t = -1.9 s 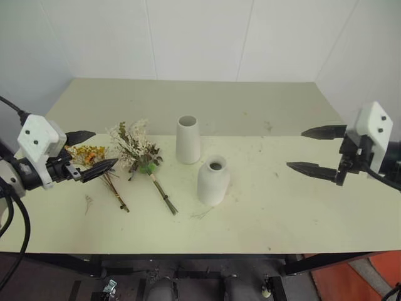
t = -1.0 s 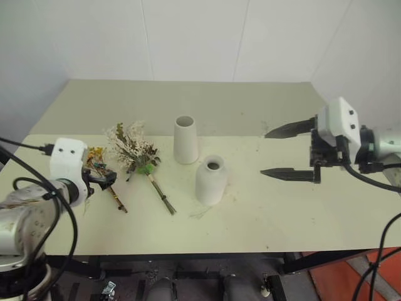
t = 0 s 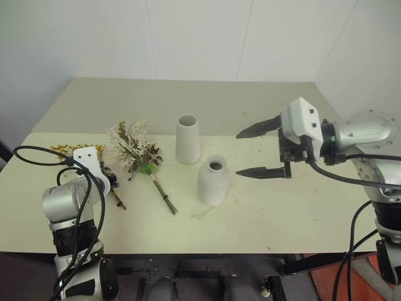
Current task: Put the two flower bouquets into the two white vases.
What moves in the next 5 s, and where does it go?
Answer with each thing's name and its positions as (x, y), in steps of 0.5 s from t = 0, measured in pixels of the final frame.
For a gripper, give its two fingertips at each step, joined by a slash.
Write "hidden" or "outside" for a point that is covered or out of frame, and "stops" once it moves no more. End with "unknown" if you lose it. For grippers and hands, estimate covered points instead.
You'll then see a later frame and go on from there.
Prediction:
yellow flower bouquet: (91, 167) (79, 137) (41, 38) (118, 44) (133, 36) (169, 44) (185, 56) (189, 77) (195, 93) stops
left gripper: (103, 175)/(108, 176) (87, 147)/(91, 148) (58, 58)/(62, 58) (140, 61)/(144, 61) (154, 54)/(158, 54) (180, 72)/(184, 73) (191, 88)/(195, 89) (180, 82)/(207, 93) (146, 119)/(169, 131) (137, 150)/(161, 157) (141, 165)/(157, 167)
right gripper: (236, 137)/(236, 172) (239, 138)/(236, 172) (246, 135)/(240, 169) (255, 140)/(245, 174) (262, 142)/(249, 175) (261, 140)/(248, 173) (261, 141)/(247, 172) (261, 141)/(247, 172) (258, 146)/(246, 177) (261, 143)/(250, 176) (259, 143)/(250, 175)

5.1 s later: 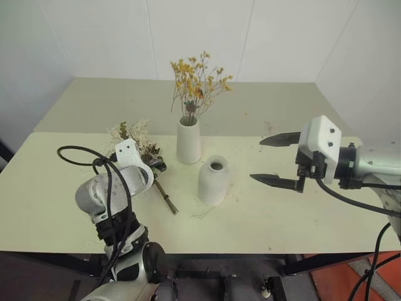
pink rose and white flower bouquet: (143, 159) (155, 154) (100, 53) (191, 41) (222, 54) (232, 69) (236, 86) (211, 95) (192, 120) (190, 123) (190, 123)
left gripper: (143, 167)/(157, 169) (157, 165)/(161, 166) (117, 75)/(122, 78) (197, 60)/(200, 63) (224, 89)/(226, 92) (232, 112)/(234, 115) (229, 132)/(231, 135) (211, 138)/(223, 164) (179, 152)/(185, 178) (131, 138)/(142, 165) (91, 122)/(109, 152)
right gripper: (259, 143)/(249, 175) (272, 144)/(263, 180) (294, 152)/(283, 187) (310, 162)/(297, 196) (315, 164)/(300, 197) (312, 162)/(297, 196) (312, 161)/(297, 194) (312, 160)/(297, 193) (311, 158)/(297, 190) (326, 158)/(312, 188) (344, 158)/(329, 184)

